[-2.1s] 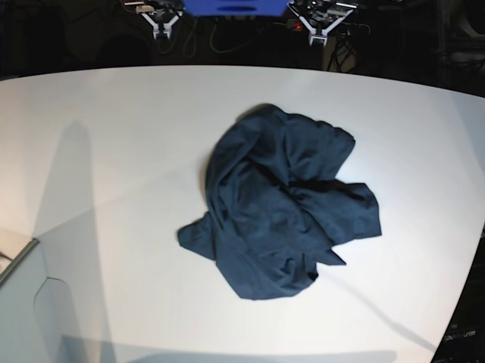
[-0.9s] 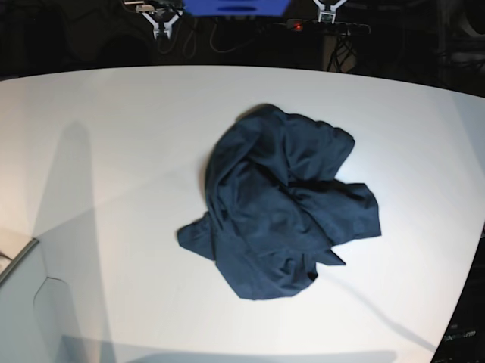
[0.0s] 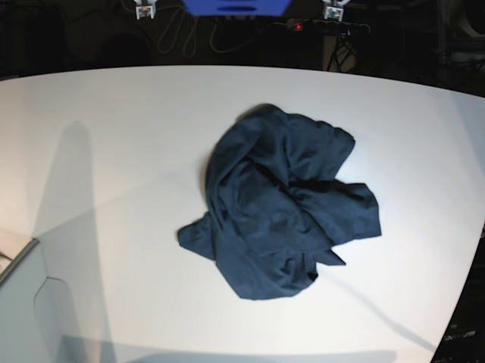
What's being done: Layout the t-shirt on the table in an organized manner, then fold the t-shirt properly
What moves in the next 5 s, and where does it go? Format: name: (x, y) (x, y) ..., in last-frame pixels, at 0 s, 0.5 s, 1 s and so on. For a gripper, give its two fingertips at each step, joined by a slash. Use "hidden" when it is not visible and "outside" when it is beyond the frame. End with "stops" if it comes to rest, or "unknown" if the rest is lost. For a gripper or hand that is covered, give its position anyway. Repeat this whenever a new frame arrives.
dark blue t-shirt: (277, 203) (277, 203) (277, 203) (277, 203) (277, 203) (277, 203) (277, 203) (295, 195) (316, 185) stops
robot's left gripper: outside (365, 34)/(365, 34) (398, 103)/(379, 104) (388, 146)/(356, 151) (339, 125)/(308, 128) (373, 146)/(345, 155) (361, 144)/(345, 149) (398, 136)/(397, 136) (433, 144)/(432, 145) (432, 138)/(431, 138) (431, 134)/(430, 135)
robot's right gripper: outside (140, 25)/(139, 25) (128, 49)/(127, 49) (128, 51)/(127, 51) (129, 56)/(128, 56) (129, 64)/(128, 64) (130, 62)/(129, 62) (140, 69)/(139, 69) (169, 112)/(168, 112) (203, 185)/(202, 186) (224, 197)/(204, 203)

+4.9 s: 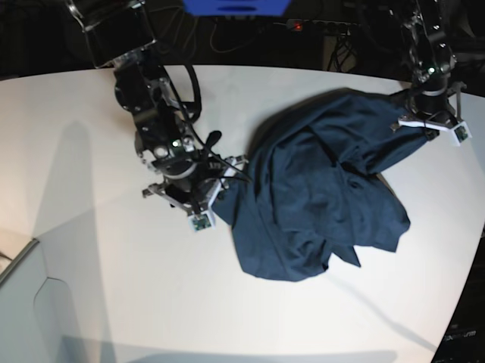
dark blue t-shirt: (317, 184) (317, 183) (316, 185) (255, 191) (186, 168) (187, 168) (188, 168) (199, 169) (220, 171) (277, 173) (288, 173)
robot's left gripper: (432, 135)/(431, 135) (431, 131)/(430, 131) (431, 132)/(430, 133) (411, 128)/(410, 128) (420, 121)/(420, 121) (358, 204)/(341, 212) (302, 211)/(283, 218) (283, 213)/(265, 219) (344, 218)/(343, 218) (413, 197)/(412, 198) (454, 187)/(454, 188)
robot's right gripper: (218, 197)/(202, 202) (223, 197)/(192, 206) (206, 199)/(204, 199) (98, 167)/(96, 166) (72, 130)/(70, 129) (77, 133)/(75, 132) (100, 136)/(98, 135) (100, 137)/(98, 137) (100, 138)/(98, 138) (110, 139)/(108, 138) (117, 141)/(109, 139)

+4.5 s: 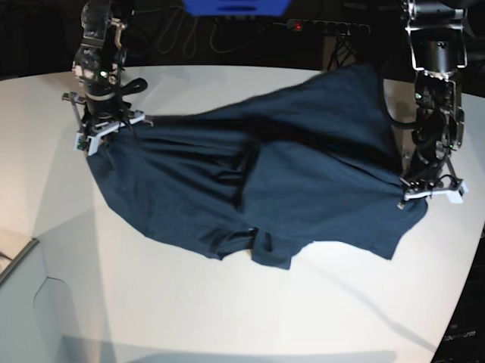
dark blue t-shirt: (277, 173) (288, 173) (299, 173) (299, 173) (299, 173) (299, 173) (299, 172) (301, 171) (298, 175) (277, 197) (283, 279)
robot's left gripper: (413, 197)/(412, 198) (454, 187)/(454, 188) (447, 147)/(445, 157) (449, 122)/(438, 152) (430, 96)/(418, 124) (406, 104)/(404, 107) (420, 110)/(419, 111) (421, 108)/(420, 109) (441, 113)/(440, 114) (468, 207)/(467, 207) outside
robot's right gripper: (110, 139)/(108, 138) (117, 141)/(109, 139) (118, 143)/(103, 138) (145, 150)/(125, 146) (151, 156)/(130, 152) (151, 156)/(130, 152) (149, 176)/(128, 173) (154, 168)/(132, 166) (140, 154)/(138, 154) (82, 226)/(80, 225) (57, 314)/(55, 313)

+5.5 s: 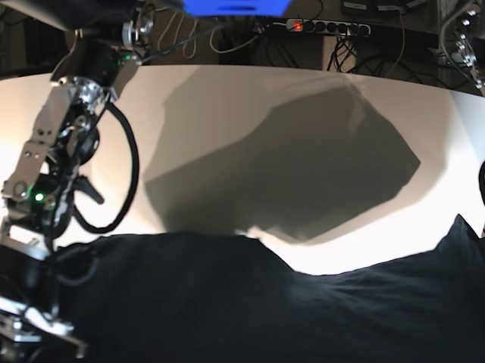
dark blue t-shirt: (258, 314) (277, 302) (280, 278) (285, 261) (276, 243) (274, 240) (274, 240) (274, 240) (274, 240) (275, 240) (259, 237)
robot's left gripper: outside outside outside (469, 320)/(468, 321) (465, 287)/(450, 315) (460, 199)/(445, 226) (452, 192)/(433, 215) (445, 183)/(425, 205) (430, 195)/(429, 195) (436, 190)/(435, 190) (437, 190)/(437, 190)
robot's right gripper: outside outside outside outside (121, 359)/(95, 352) (124, 288)/(96, 283) (137, 219)/(107, 216) (140, 196)/(110, 193) (165, 185)/(134, 184) (191, 176)/(163, 180) (154, 174)/(152, 175)

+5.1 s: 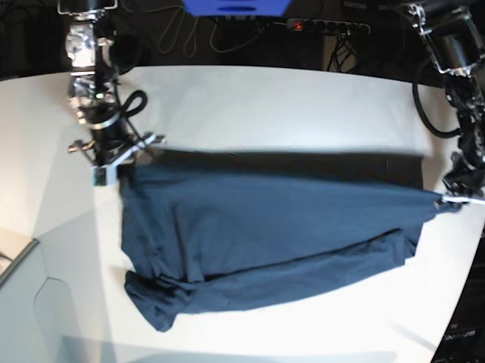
dark blue t-shirt: (256, 237) (280, 219) (285, 259) (265, 325) (242, 335) (250, 275) (254, 234) (255, 219) stops
robot's left gripper: (453, 201)/(452, 202) outside (453, 289)/(452, 290) outside outside (456, 254)/(455, 255) (444, 172)/(443, 172) (440, 154)/(440, 154) stops
robot's right gripper: (133, 184)/(131, 185) (87, 245)/(84, 245) (98, 308)/(96, 308) outside outside (101, 249)/(98, 249) (131, 165)/(128, 165) (130, 165)/(107, 165) (127, 140)/(105, 141) (148, 112)/(128, 112) (127, 156)/(126, 156)

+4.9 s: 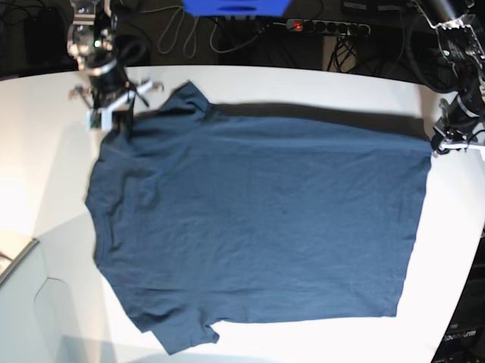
dark blue t-shirt: (252, 217) (256, 219) (256, 218) (253, 218) (247, 220) (245, 219) (244, 217) (245, 215) (245, 212) (242, 208) (239, 200)
robot's left gripper: (440, 149)/(440, 150) (440, 150)/(439, 150) (439, 149)/(439, 150) (436, 150)/(435, 150) (435, 150)/(434, 151) (435, 151)/(434, 151) (434, 149)/(434, 150) (430, 148)/(430, 148) (430, 147)/(430, 148) (435, 145)/(435, 146) (429, 127)/(429, 128)
robot's right gripper: (129, 131)/(127, 131) (166, 187)/(165, 188) (170, 186)/(145, 193) (161, 170)/(136, 173) (151, 163)/(133, 165) (137, 142)/(128, 144) (125, 129)/(124, 129) (136, 137)/(110, 141) (119, 121)/(118, 122) (132, 80)/(130, 80) (122, 68)/(120, 68)

